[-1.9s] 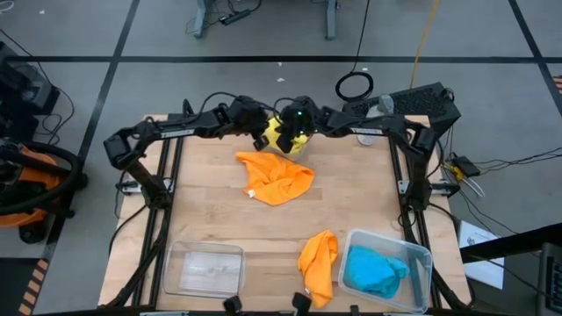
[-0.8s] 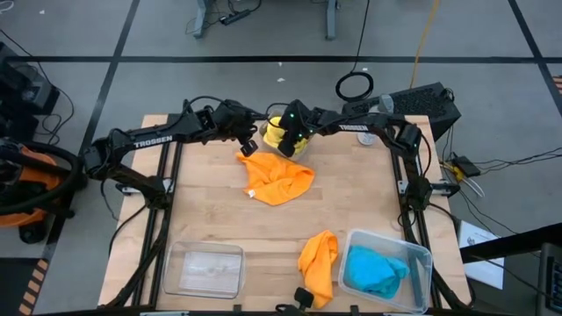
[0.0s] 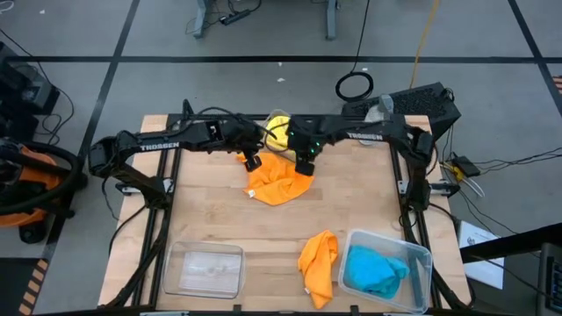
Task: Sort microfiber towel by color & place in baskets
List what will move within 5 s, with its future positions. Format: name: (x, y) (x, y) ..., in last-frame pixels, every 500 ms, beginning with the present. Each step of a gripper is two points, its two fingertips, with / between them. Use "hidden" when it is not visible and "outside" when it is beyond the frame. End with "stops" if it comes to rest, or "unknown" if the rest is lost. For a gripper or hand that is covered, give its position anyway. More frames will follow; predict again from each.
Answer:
orange towel with white tag: (275, 177) (275, 177) (275, 177) (276, 178) (281, 180) (287, 183) (291, 186) (290, 192) (289, 199) (284, 209) (281, 217)
robot's left gripper: (259, 142)/(261, 146) (261, 154)/(262, 158) (263, 157)/(264, 161) (271, 166)/(272, 171) (279, 181)/(281, 193) (283, 192)/(283, 195) (292, 192)/(292, 193) (285, 193)/(285, 193) (282, 205)/(282, 206) (286, 216)/(286, 217) (280, 223)/(280, 229)
robot's right gripper: (301, 156)/(301, 156) (291, 160)/(291, 160) (299, 148)/(299, 148) (306, 162)/(306, 162) (325, 200)/(325, 200) (322, 216)/(322, 216) (319, 215)/(319, 215) (317, 213)/(317, 213) (302, 216)/(303, 209) (275, 217)/(280, 197) (279, 212)/(279, 211)

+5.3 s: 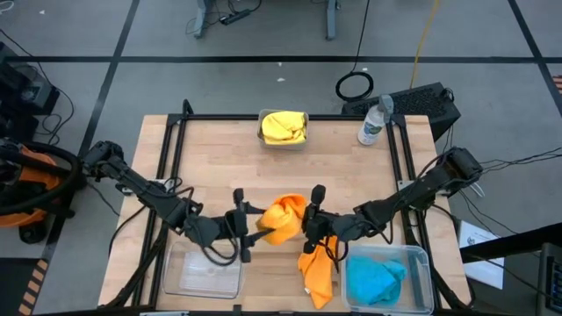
orange towel with white tag: (283, 219) (294, 234) (297, 236) (299, 238) (299, 243) (256, 265) (216, 285) (214, 275) stops
robot's left gripper: (274, 212)/(276, 228) (266, 218)/(268, 237) (282, 213)/(286, 231) (290, 213)/(294, 233) (294, 231)/(294, 233) (269, 239)/(269, 240) (218, 272)/(218, 274) (216, 266)/(215, 271) (209, 270)/(209, 284) (226, 269)/(226, 280) (227, 271)/(227, 272)
robot's right gripper: (285, 213)/(285, 212) (293, 218)/(293, 218) (291, 221)/(291, 221) (290, 226)/(290, 225) (292, 229)/(292, 223) (301, 232)/(300, 217) (301, 236)/(300, 222) (301, 237)/(300, 223) (302, 237)/(301, 223) (303, 238)/(301, 224) (310, 260)/(307, 245)

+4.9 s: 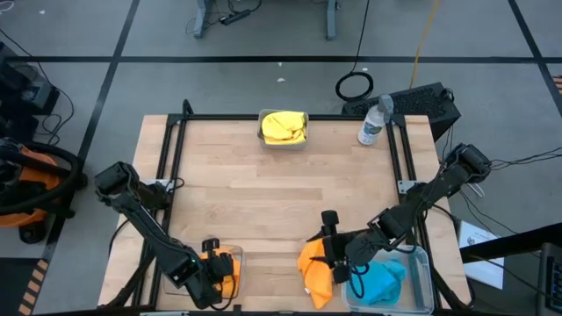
orange towel with white tag: (318, 266) (318, 266) (318, 266) (320, 267) (317, 266) (309, 261) (305, 256) (302, 259) (300, 267) (271, 269) (224, 268)
robot's left gripper: (228, 271)/(228, 272) (226, 270)/(227, 280) (235, 263)/(235, 279) (245, 252)/(246, 269) (248, 243)/(250, 260) (275, 254)/(276, 273) (293, 262)/(292, 290) (304, 252)/(304, 280) (299, 281)/(299, 282) (275, 278)/(275, 279) (220, 279)/(220, 281)
robot's right gripper: (308, 256)/(306, 241) (313, 276)/(309, 261) (313, 268)/(310, 248) (315, 265)/(312, 253) (313, 264)/(312, 262) (304, 273)/(303, 272) (304, 261)/(304, 259) (303, 266)/(302, 264) (301, 279)/(300, 269) (320, 277)/(318, 255) (332, 283)/(328, 265)

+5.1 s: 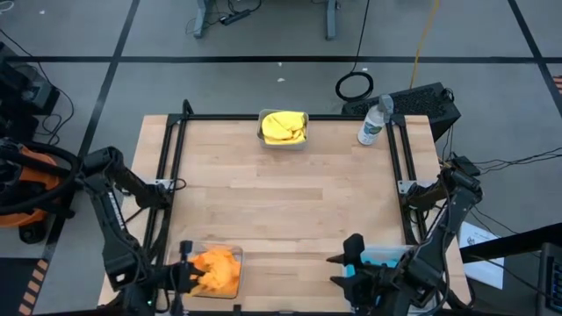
robot's left gripper: (215, 277)/(215, 279) (209, 262)/(210, 268) (200, 274)/(200, 293) (202, 272)/(201, 295) (225, 284)/(222, 301) (205, 273)/(205, 274) (194, 270)/(194, 272) (197, 270)/(197, 270) (198, 268)/(198, 268) (230, 233)/(230, 234) (282, 228)/(282, 228)
robot's right gripper: (331, 279)/(328, 261) (322, 258)/(320, 245) (319, 254)/(318, 241) (319, 254)/(318, 241) (319, 254)/(318, 241) (316, 253)/(315, 240) (309, 260)/(307, 247) (306, 264)/(304, 251) (308, 265)/(305, 253) (310, 251)/(307, 244) (320, 220)/(320, 220)

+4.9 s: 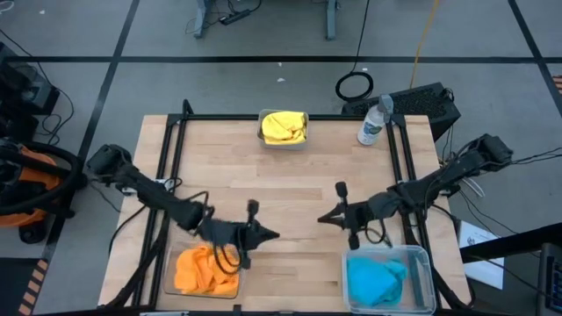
robot's left gripper: (278, 234)/(278, 234) (277, 210)/(277, 210) (260, 201)/(260, 201) (246, 199)/(246, 199) (246, 198)/(246, 198) (241, 196)/(241, 196) (233, 193)/(233, 193) (227, 195)/(227, 195) (222, 195)/(222, 195) (218, 193)/(218, 193) (220, 187)/(220, 187)
robot's right gripper: (316, 222)/(316, 222) (327, 213)/(327, 213) (332, 207)/(332, 207) (330, 201)/(330, 201) (331, 205)/(331, 205) (336, 203)/(336, 203) (346, 200)/(346, 200) (353, 196)/(353, 196) stops

